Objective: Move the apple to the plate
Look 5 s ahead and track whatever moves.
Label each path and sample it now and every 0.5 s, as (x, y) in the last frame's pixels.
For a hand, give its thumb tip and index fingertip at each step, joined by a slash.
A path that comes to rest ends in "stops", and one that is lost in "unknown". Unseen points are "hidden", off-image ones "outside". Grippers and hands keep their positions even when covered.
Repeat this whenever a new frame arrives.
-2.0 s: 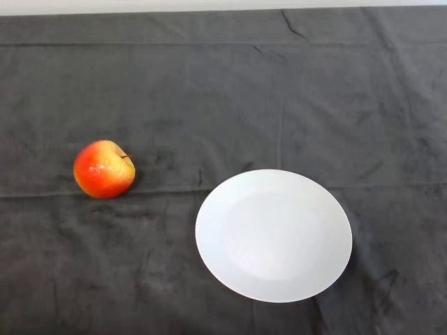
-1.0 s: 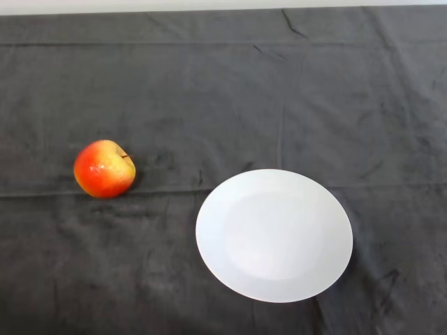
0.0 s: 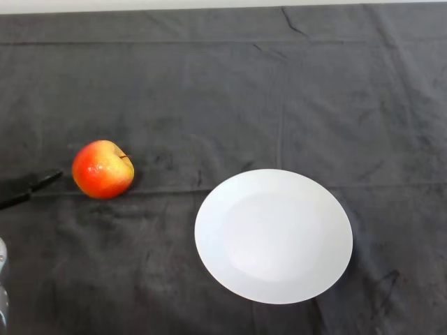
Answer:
red and yellow apple: (104, 169) (104, 169) (104, 169) (108, 170) (116, 177) (117, 174) (145, 139) (196, 146) (236, 173) (261, 207) (271, 208)
black robot hand: (61, 173)/(0, 80) (110, 195)/(1, 86) (145, 212)/(58, 85) (153, 218)/(101, 103) (147, 204)/(142, 140) (148, 202)/(145, 139) (175, 174)/(173, 100) (226, 178)/(230, 110) (262, 206)/(276, 142) (281, 244)/(306, 183) (286, 246)/(319, 179)

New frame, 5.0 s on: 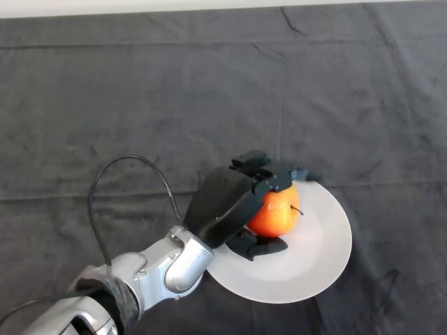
red and yellow apple: (271, 208) (266, 200) stops
black robot hand: (286, 246)/(319, 179) (281, 240)/(308, 129) (240, 227)/(263, 113) (189, 218)/(197, 90) (145, 200)/(129, 59) (99, 197)/(49, 54) (23, 186)/(0, 59) outside outside outside outside

